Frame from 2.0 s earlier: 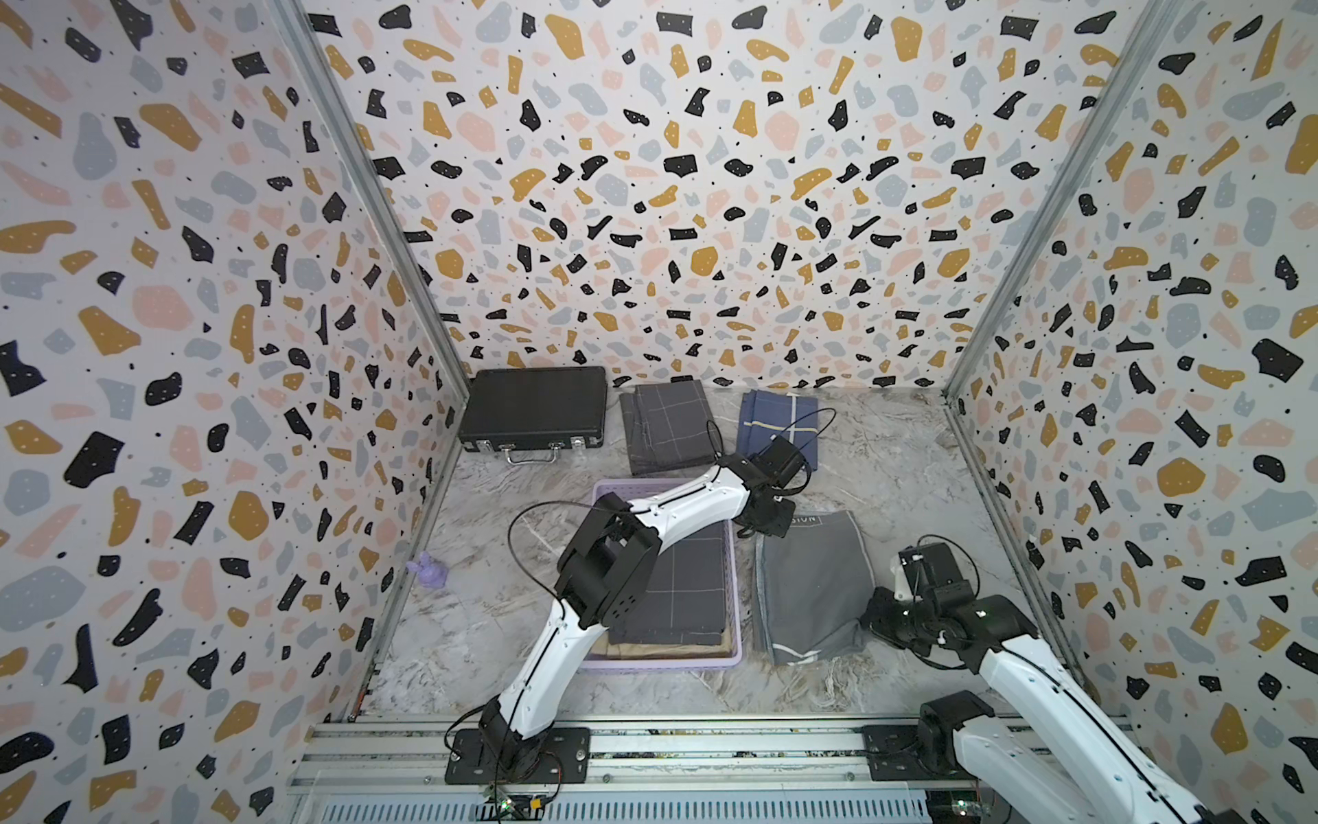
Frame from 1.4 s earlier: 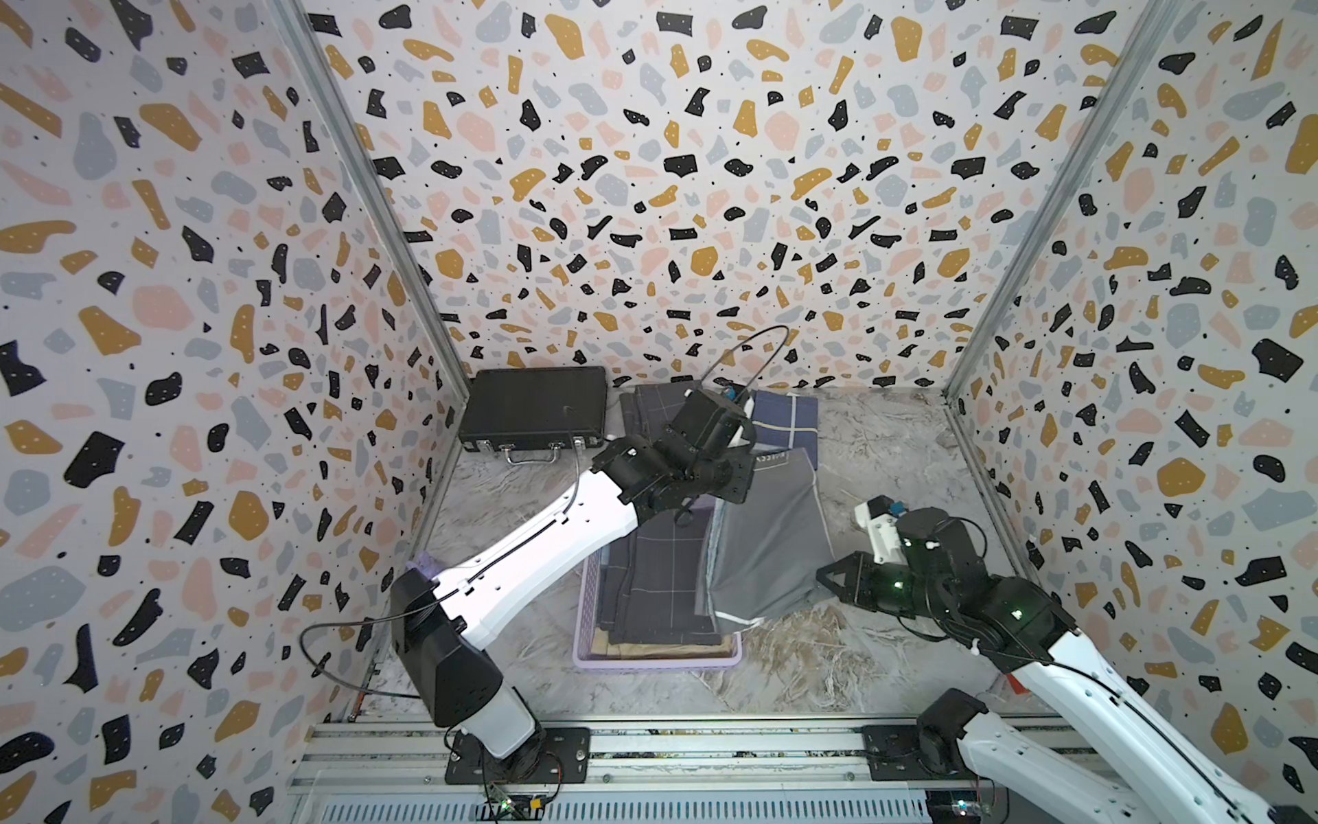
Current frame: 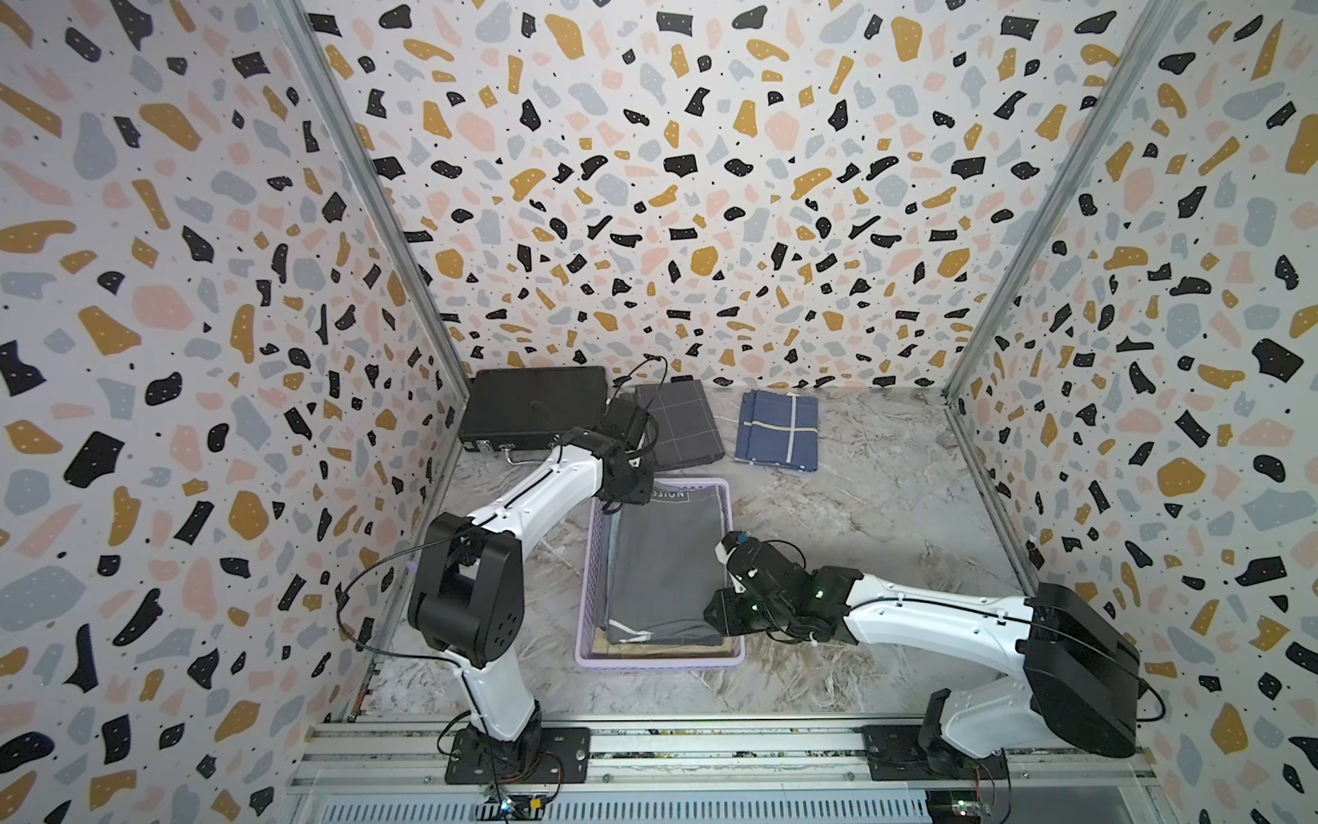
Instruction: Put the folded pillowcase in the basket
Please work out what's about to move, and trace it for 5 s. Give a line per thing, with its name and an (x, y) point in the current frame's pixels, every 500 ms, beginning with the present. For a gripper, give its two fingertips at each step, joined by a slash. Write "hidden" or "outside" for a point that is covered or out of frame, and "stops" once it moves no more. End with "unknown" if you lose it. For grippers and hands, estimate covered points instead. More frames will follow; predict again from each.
blue striped folded pillowcase: (778, 428) (778, 428) (778, 428) (778, 428) (778, 428) (778, 428) (785, 447) (811, 510) (836, 573) stops
robot's left gripper: (625, 491)/(642, 493) (594, 461)/(644, 460) (566, 517)/(617, 511) (556, 550)/(608, 547) (560, 554)/(611, 552) (561, 555)/(612, 553) (562, 555)/(613, 554) (571, 554)/(620, 553) (663, 549)/(710, 563) (737, 516)/(787, 534) (783, 507)/(829, 525)
robot's right gripper: (705, 616)/(717, 615) (741, 606)/(767, 603) (794, 554)/(823, 554) (798, 547)/(829, 545) (814, 470)/(831, 475) (780, 445)/(790, 448) (770, 436)/(782, 439) (788, 496)/(796, 499) (845, 599)/(858, 607) (875, 557)/(898, 568) (867, 575)/(900, 592)

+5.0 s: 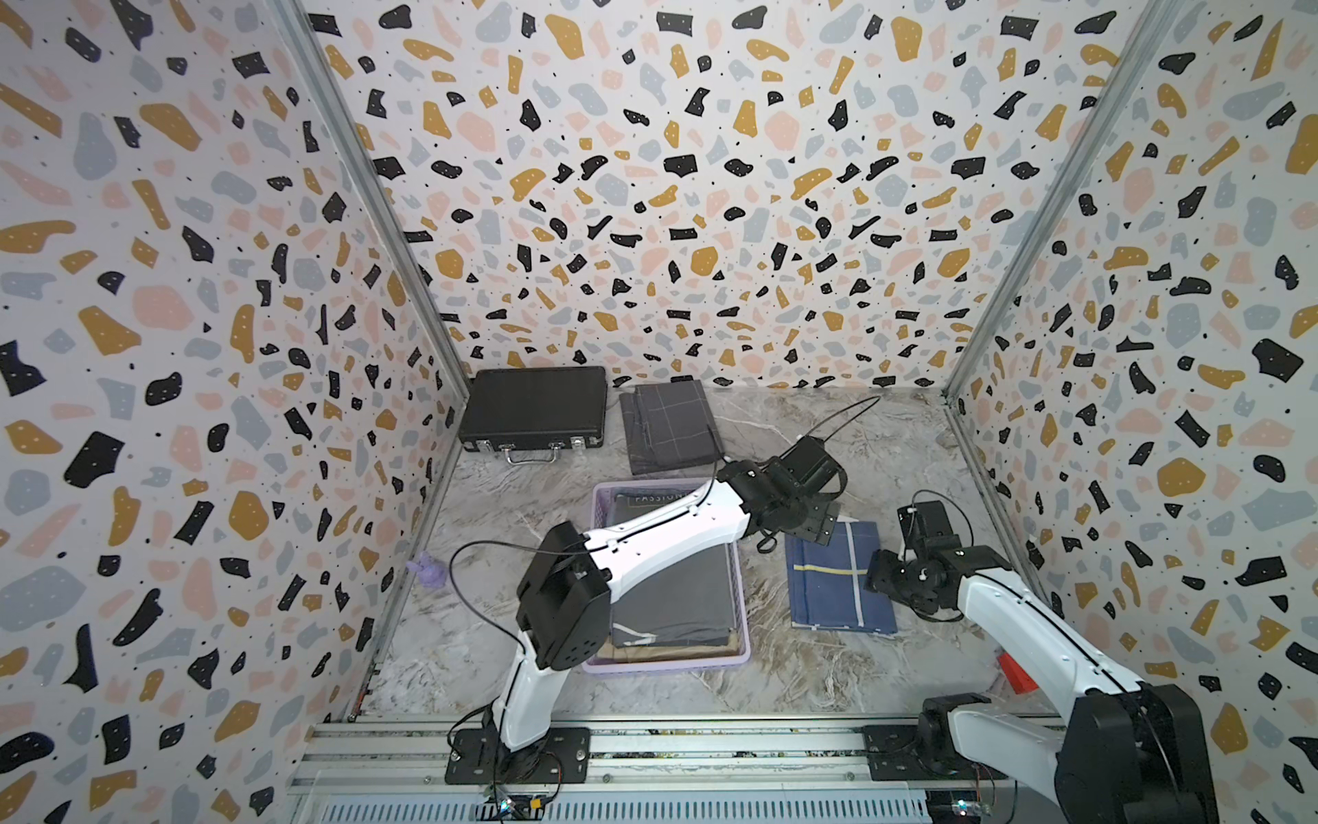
blue striped folded pillowcase: (838, 575) (838, 575) (838, 575) (837, 576) (832, 583) (813, 556) (704, 550) (676, 554) (663, 559) stops
robot's left gripper: (783, 507)/(829, 525) (775, 524)/(819, 537) (795, 528)/(824, 532) (807, 533)/(819, 535) (811, 538)/(812, 539) (807, 502)/(808, 502) (671, 494)/(672, 494) (636, 501)/(637, 501) (610, 506)/(653, 512) (567, 485)/(625, 484) (553, 532)/(611, 526)
robot's right gripper: (867, 575)/(900, 592) (866, 602)/(901, 622) (870, 603)/(906, 624) (869, 609)/(900, 632) (869, 618)/(869, 618) (854, 575)/(855, 575) (748, 595)/(748, 595) (708, 588)/(708, 588) (684, 602)/(709, 601) (715, 587)/(746, 580) (731, 588)/(750, 581)

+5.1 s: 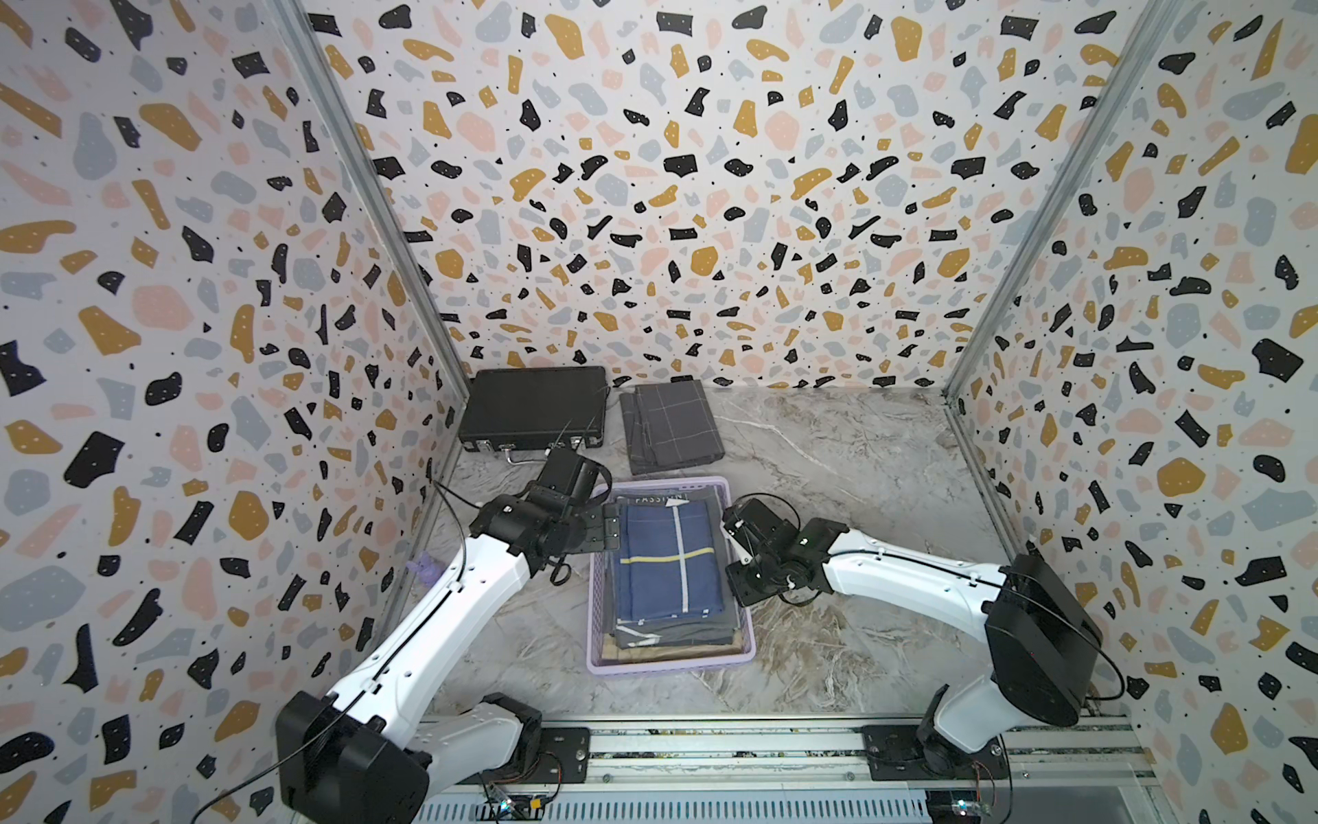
plain grey folded pillowcase: (671, 566) (751, 579) (793, 552) (828, 529) stops
blue striped folded pillowcase: (667, 560) (742, 573) (789, 544) (826, 519) stops
dark grey checked pillowcase: (671, 426) (671, 426) (671, 426) (671, 426) (671, 426) (664, 453) (649, 520) (647, 564) (648, 566) (642, 584) (634, 602)
lilac plastic basket: (669, 575) (752, 589) (795, 559) (828, 536) stops
robot's left gripper: (552, 533)/(610, 527) (566, 537)/(621, 531) (598, 535)/(649, 528) (633, 462)/(681, 458) (651, 448)/(693, 446) (639, 485)/(679, 479) (614, 582)/(652, 575) (590, 581)/(637, 570) (622, 582)/(663, 573) (620, 600)/(660, 586) (596, 615)/(641, 600)
robot's right gripper: (733, 586)/(743, 583) (826, 589)/(828, 589) (863, 574)/(865, 574) (890, 561)/(902, 564) (872, 557)/(892, 563) (859, 559)/(875, 564) (857, 553)/(867, 557) (846, 561)/(853, 563) (798, 589)/(806, 588) (758, 590)/(767, 588) (721, 579)/(733, 574)

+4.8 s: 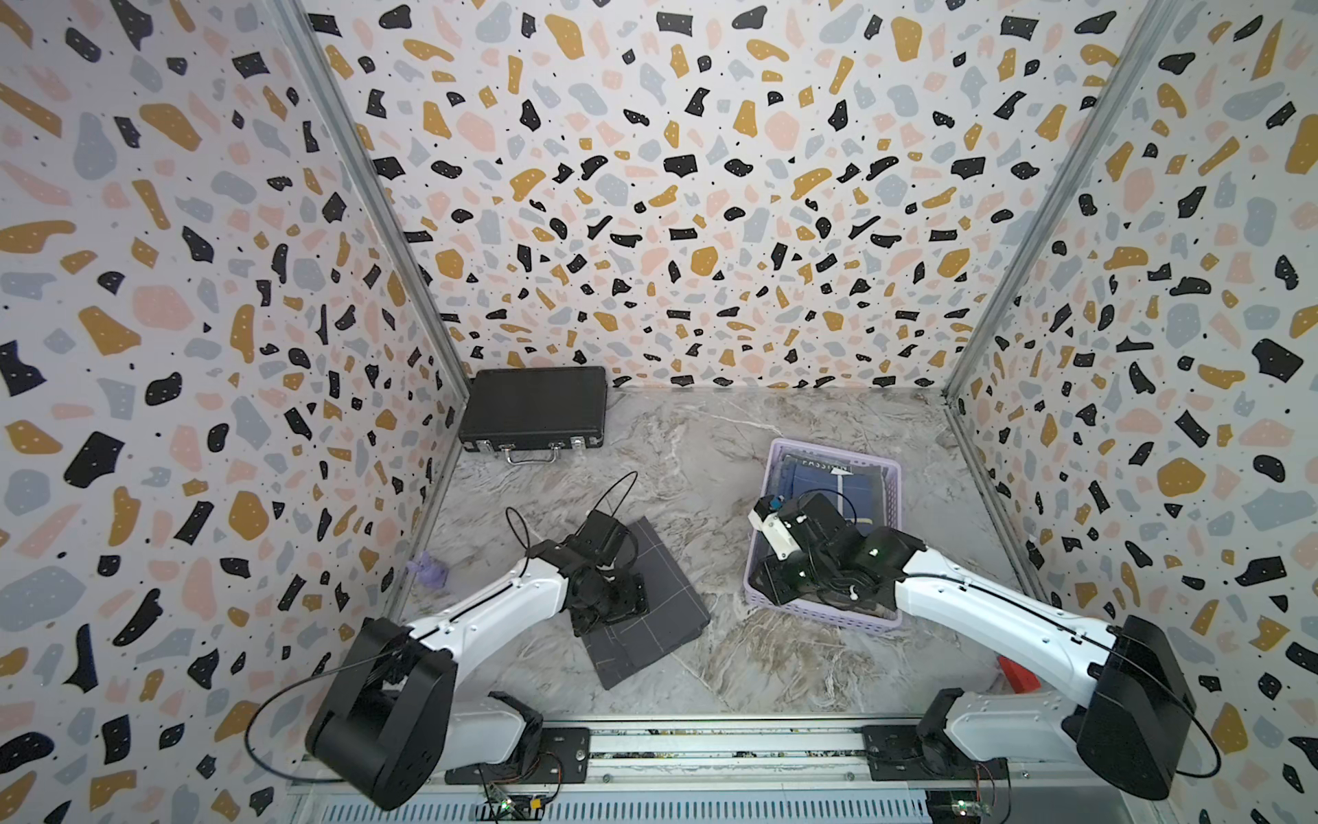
dark grey checked pillowcase: (634, 602) (634, 602) (634, 602) (636, 601) (638, 600) (661, 585) (747, 524) (827, 521) (824, 527) (824, 527) (812, 526)
robot's left gripper: (605, 624)/(648, 610) (556, 591)/(604, 570) (549, 598)/(593, 572) (553, 598)/(589, 575) (580, 578)/(585, 574) (602, 557)/(605, 556) (734, 466)/(737, 466) (813, 471)/(816, 471) (781, 469)/(825, 471) (730, 476)/(780, 488) (741, 513)/(759, 519)
robot's right gripper: (748, 583)/(758, 580) (685, 605)/(706, 593) (684, 621)/(707, 606) (679, 626)/(698, 614) (684, 621)/(687, 619) (697, 604)/(699, 603) (801, 572)/(803, 571) (865, 573)/(867, 574) (850, 578)/(874, 584) (865, 561)/(902, 570) (869, 558)/(905, 568)

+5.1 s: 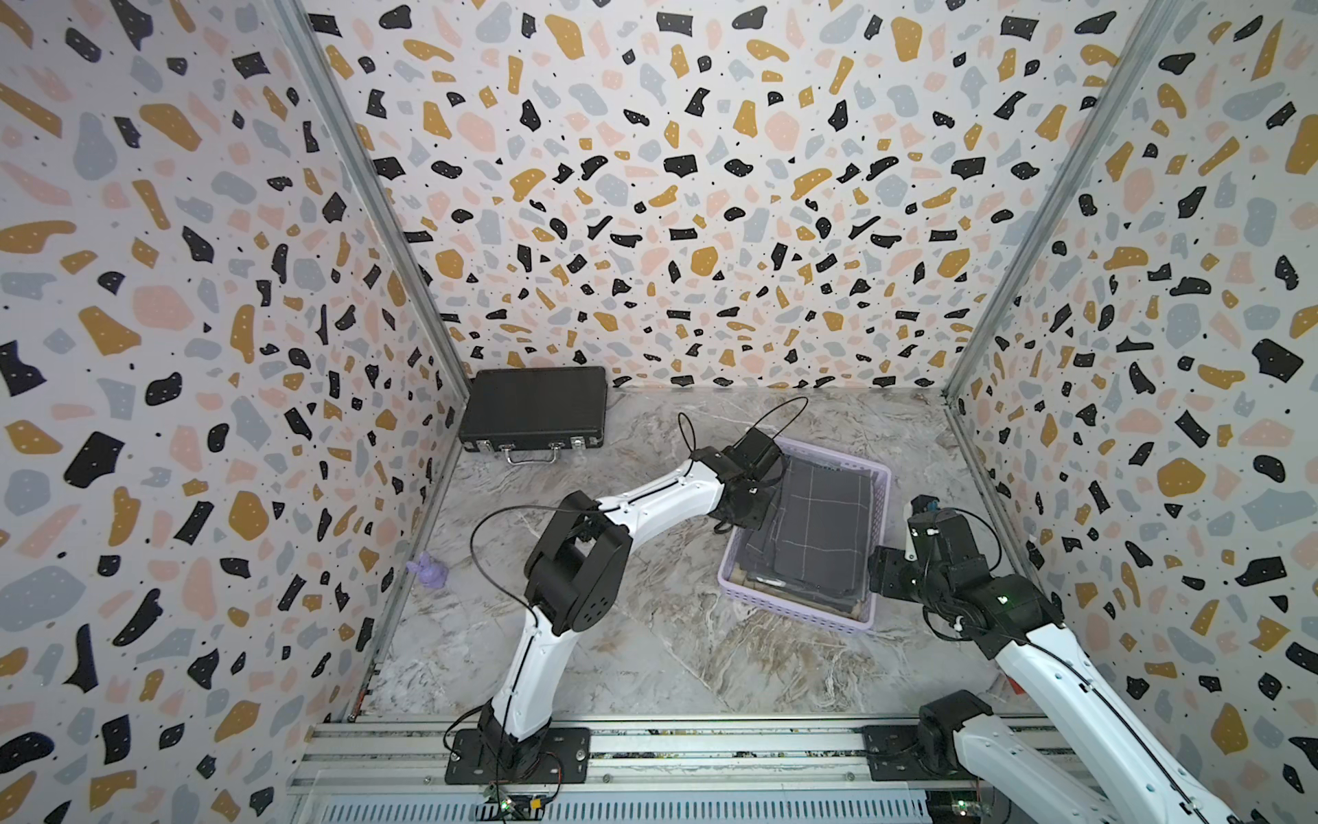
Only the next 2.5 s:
plain grey folded pillowcase: (811, 527) (731, 540) (729, 519) stops
dark grey checked pillowcase: (809, 525) (729, 538) (729, 519) stops
lilac plastic basket: (809, 534) (729, 546) (731, 527) stops
robot's left gripper: (744, 515)/(746, 515) (660, 531)/(662, 531) (646, 530)/(677, 531) (566, 487)/(626, 496) (521, 541)/(572, 541) (517, 525)/(569, 520)
robot's right gripper: (868, 558)/(905, 568) (859, 558)/(893, 567) (850, 558)/(897, 570) (865, 495)/(922, 506) (845, 535)/(897, 522) (868, 507)/(922, 508)

